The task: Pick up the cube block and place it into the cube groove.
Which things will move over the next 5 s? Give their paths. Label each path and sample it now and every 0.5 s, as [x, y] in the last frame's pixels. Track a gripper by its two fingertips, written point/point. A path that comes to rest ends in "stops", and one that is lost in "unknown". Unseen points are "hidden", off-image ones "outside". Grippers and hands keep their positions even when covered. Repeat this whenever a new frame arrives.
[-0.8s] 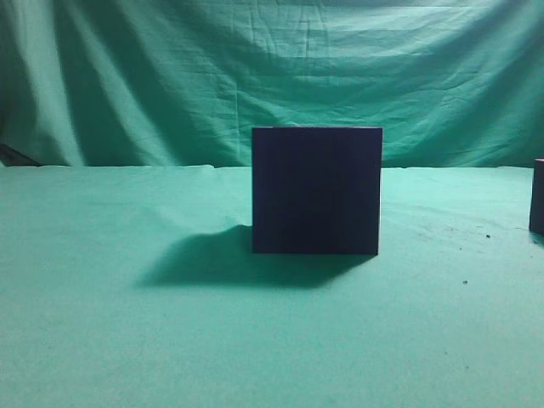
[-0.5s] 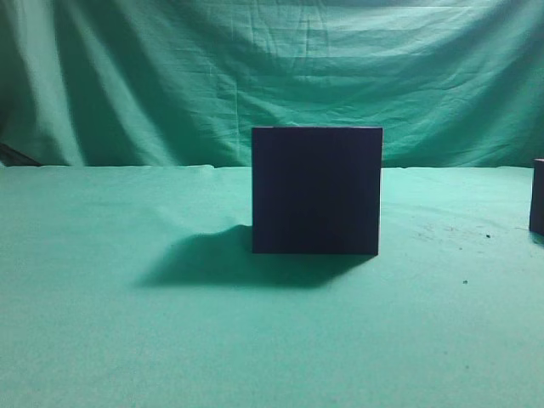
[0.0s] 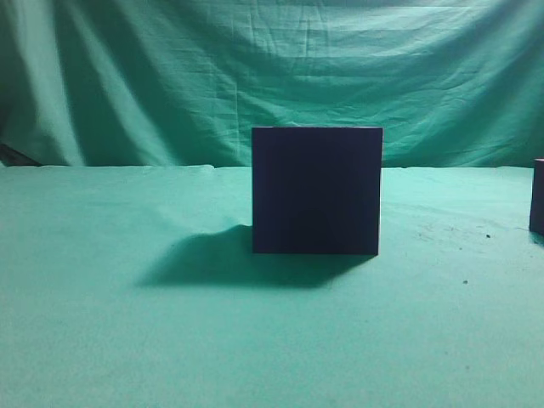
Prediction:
small purple cube block: [541, 196] [541, 196] [541, 196] [541, 196] [541, 196] [541, 191] [499, 106] [395, 22] [325, 54] [326, 77] hidden
robot gripper: outside outside outside outside outside [534, 197]/[542, 199] [472, 113]/[524, 116] [340, 28]/[447, 32] [268, 59]/[375, 65] [272, 87]/[372, 92] [259, 90]/[370, 93]

